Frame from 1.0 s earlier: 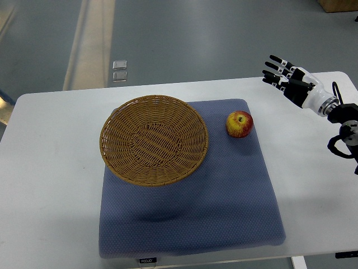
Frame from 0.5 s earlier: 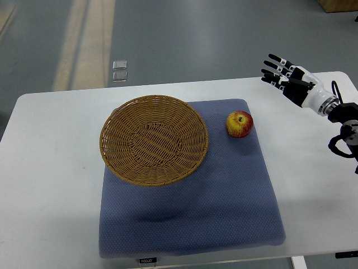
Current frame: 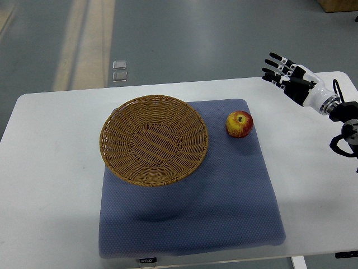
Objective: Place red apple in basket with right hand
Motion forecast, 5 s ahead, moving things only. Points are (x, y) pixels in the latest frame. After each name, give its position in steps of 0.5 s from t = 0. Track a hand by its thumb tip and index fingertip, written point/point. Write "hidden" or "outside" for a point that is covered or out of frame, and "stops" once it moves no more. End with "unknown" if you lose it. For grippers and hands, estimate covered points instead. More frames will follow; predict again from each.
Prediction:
red apple: (239, 124) (239, 124) (239, 124) (239, 124) (239, 124) (240, 124) (237, 120) (201, 115) (157, 110) (155, 130) (158, 139)
black and white robot hand: (264, 78)/(270, 54) (255, 89)/(255, 62) (249, 110)/(241, 81) (243, 132)/(228, 100) (233, 137)/(217, 105) (233, 139)/(218, 111) (230, 130)/(221, 113) (195, 126)/(184, 111) (153, 123)/(138, 108) (151, 139)/(134, 122) (150, 131)/(130, 103)

